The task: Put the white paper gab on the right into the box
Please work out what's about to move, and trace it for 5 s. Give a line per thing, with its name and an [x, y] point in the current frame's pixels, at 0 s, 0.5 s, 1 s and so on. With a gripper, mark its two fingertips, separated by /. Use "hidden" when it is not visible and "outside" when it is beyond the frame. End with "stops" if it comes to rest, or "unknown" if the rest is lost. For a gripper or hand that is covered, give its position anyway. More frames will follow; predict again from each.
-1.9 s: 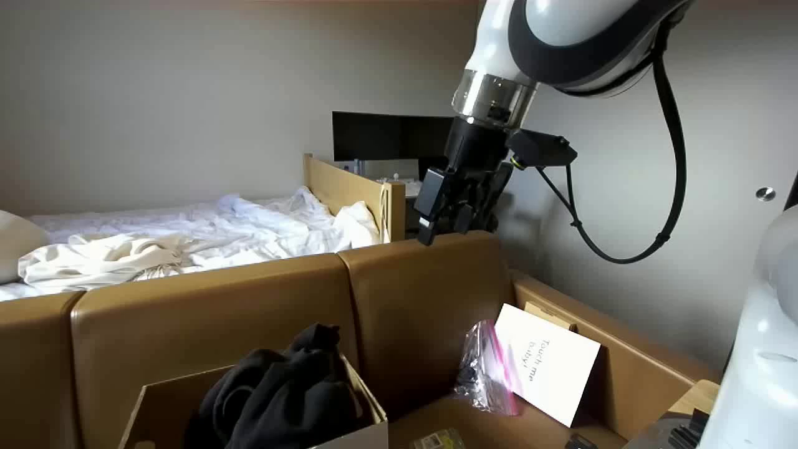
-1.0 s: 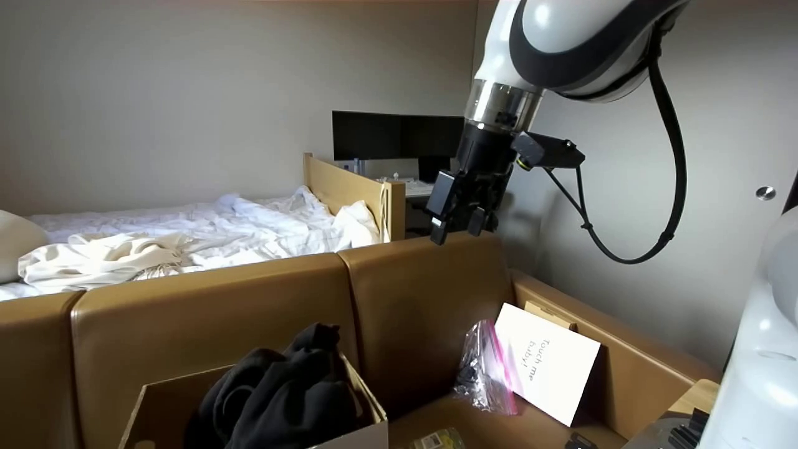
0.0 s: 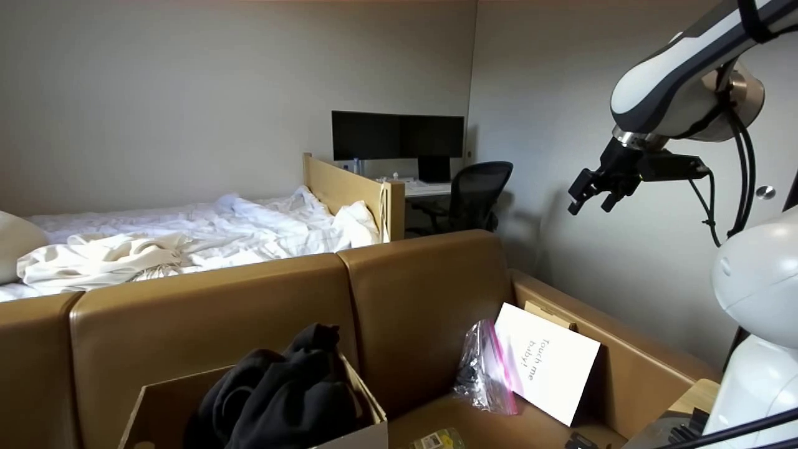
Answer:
gripper: [603, 211]/[572, 213] [600, 208]/[569, 211] [612, 250]/[581, 252] [606, 265]/[576, 267] [606, 266]/[576, 267] [625, 291]/[592, 289] [631, 297]/[599, 296] [610, 270]/[585, 271] [616, 291]/[588, 292] [596, 298]/[570, 298] [588, 341]/[565, 344]

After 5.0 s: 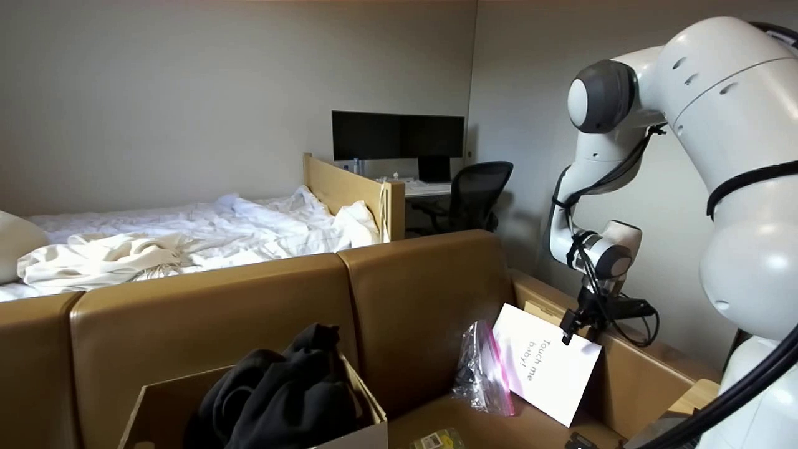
white paper bag: [540, 363] [541, 364] [541, 364] [539, 364] [533, 363] [537, 344] [540, 325] [550, 295] [529, 253] [475, 233] [423, 229]
gripper: [588, 341]/[565, 344] [573, 327]/[554, 334] [573, 331]/[555, 338] [567, 351]/[550, 355] [544, 346]/[535, 349] [533, 348]/[528, 349] [539, 321]/[534, 322] [562, 275]/[556, 278] [541, 232]/[536, 235] [482, 209]/[479, 212] [431, 194]/[430, 196]

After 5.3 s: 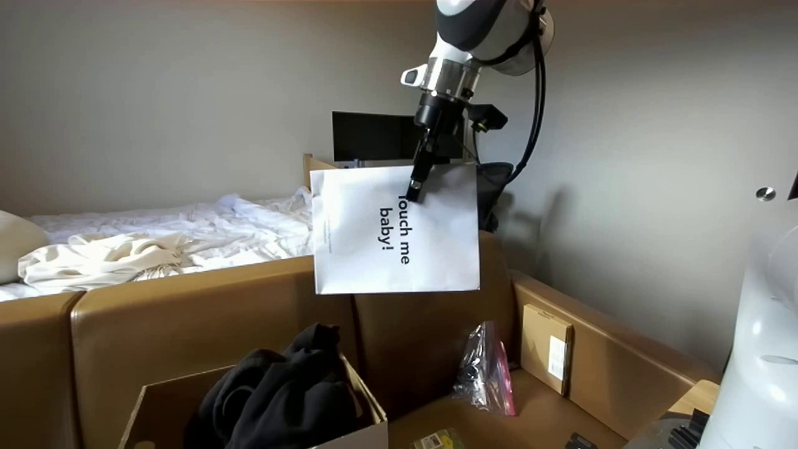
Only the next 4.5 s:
white paper bag: [395, 229] [339, 245] [314, 290] [291, 337] [289, 377] [289, 413] [287, 408] [284, 402] stops
gripper: [411, 198]/[410, 201] [365, 217]/[363, 219] [330, 282]/[326, 285] [316, 308]/[312, 313] [315, 348]/[312, 354] [317, 393]/[316, 402] [319, 380]/[319, 401] [293, 320]/[290, 355] [343, 234]/[336, 260] [458, 222]/[452, 246]

